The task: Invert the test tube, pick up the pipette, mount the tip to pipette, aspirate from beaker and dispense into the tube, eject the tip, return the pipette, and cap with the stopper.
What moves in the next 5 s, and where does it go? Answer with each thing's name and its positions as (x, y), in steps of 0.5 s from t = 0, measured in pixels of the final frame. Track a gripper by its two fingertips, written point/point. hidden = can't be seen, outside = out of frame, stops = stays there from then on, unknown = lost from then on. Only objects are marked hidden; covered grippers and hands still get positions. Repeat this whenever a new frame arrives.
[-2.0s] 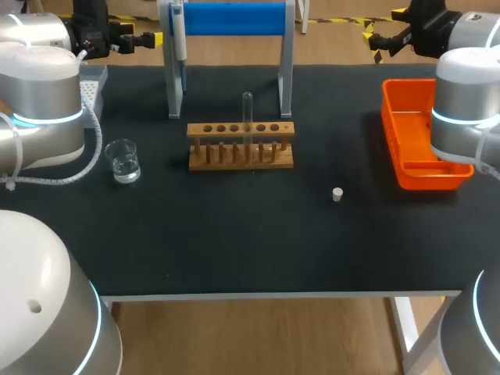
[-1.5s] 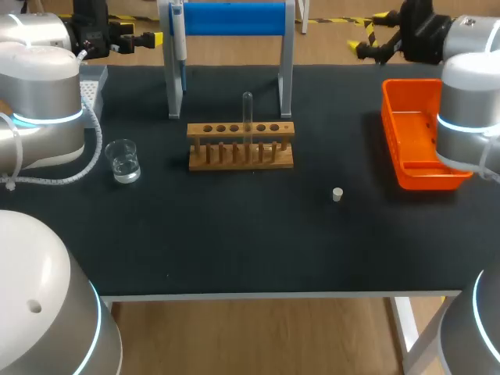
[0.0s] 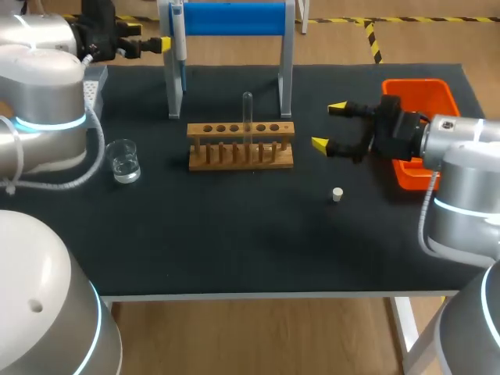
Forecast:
robot's left gripper: (145, 30)/(169, 41) (181, 83)/(207, 105) (183, 123)/(212, 144) stops
robot's right gripper: (311, 139)/(325, 111) (311, 139)/(325, 111) (311, 139)/(325, 111) (309, 138)/(322, 110) (286, 114)/(293, 85) (273, 117)/(272, 90) (262, 122)/(258, 95) (248, 122)/(245, 96) (239, 120)/(237, 99) (237, 116)/(236, 103) (236, 111)/(236, 105)

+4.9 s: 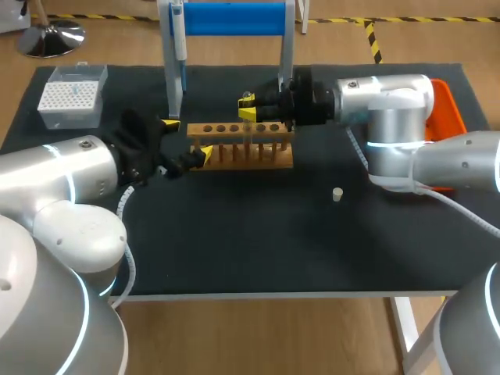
clear glass test tube: (248, 125) (247, 122) (247, 117) (248, 111) (249, 106) (254, 104) (256, 105) (262, 108) (269, 113) (274, 117) (275, 122)
robot's right gripper: (236, 112)/(236, 105) (236, 109)/(235, 104) (235, 104)/(235, 98) (236, 96)/(236, 90) (237, 89)/(237, 83) (242, 86)/(242, 79) (244, 86)/(243, 80) (252, 77)/(252, 74) (255, 77)/(255, 79) (260, 86)/(260, 92) (259, 91)/(258, 98)

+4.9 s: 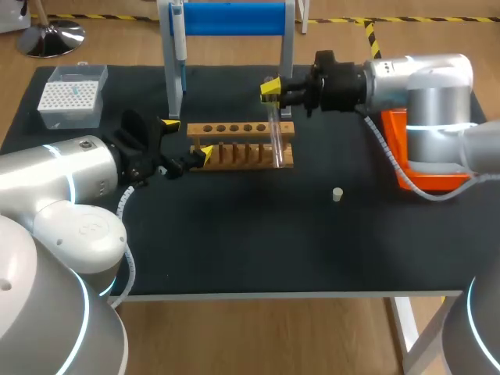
robot's left gripper: (181, 125)/(210, 147) (180, 125)/(210, 147) (181, 125)/(210, 147) (181, 125)/(210, 147) (190, 109)/(214, 143) (193, 101)/(206, 144) (215, 103)/(220, 144) (223, 109)/(224, 140) (241, 116)/(242, 145) (268, 122)/(266, 151) (282, 116)/(278, 146)

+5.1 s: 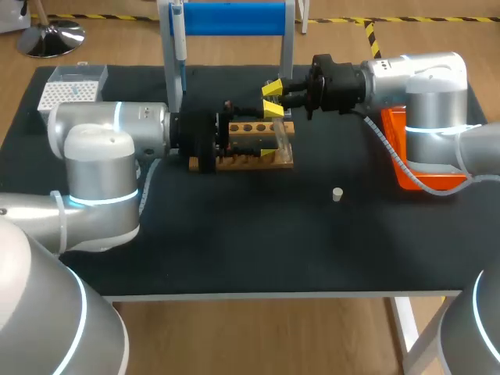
robot's left gripper: (284, 116)/(280, 146) (290, 119)/(286, 145) (293, 119)/(289, 143) (294, 125)/(292, 139) (292, 129)/(291, 136) stops
robot's right gripper: (260, 93)/(260, 100) (260, 93)/(260, 100) (260, 93)/(260, 100) (260, 93)/(260, 100) (260, 90)/(260, 102) (260, 80)/(259, 111) (294, 96)/(293, 111) (311, 115)/(311, 110) (299, 133)/(305, 114) (282, 147)/(293, 120) (271, 147)/(285, 121)

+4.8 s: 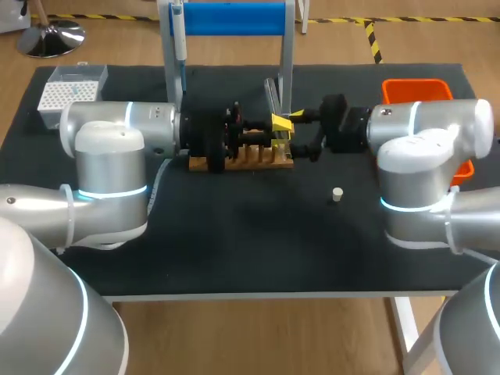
clear glass test tube: (277, 120) (277, 120) (277, 120) (277, 120) (276, 120) (258, 108) (259, 105) (253, 97) (250, 89) stops
robot's left gripper: (292, 129)/(291, 136) (292, 129)/(291, 136) (292, 129)/(291, 136) (292, 129)/(291, 136) (290, 127)/(289, 134) (268, 104)/(269, 114) (268, 98)/(270, 108) (259, 76)/(261, 84) (259, 68)/(261, 75) stops

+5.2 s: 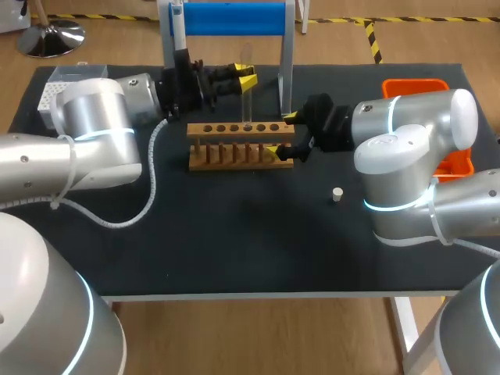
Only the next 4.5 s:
clear glass test tube: (247, 87) (248, 89) (248, 91) (247, 92) (247, 95) (246, 97) (246, 100) (246, 104) (246, 107) (245, 110)
robot's left gripper: (254, 69)/(256, 75) (255, 72)/(257, 77) (257, 73)/(259, 78) (255, 75)/(257, 80) (254, 77)/(256, 82) (253, 79)/(255, 84) (255, 81)/(257, 87) (255, 87)/(257, 93) (253, 92)/(255, 98) (253, 95)/(255, 101)

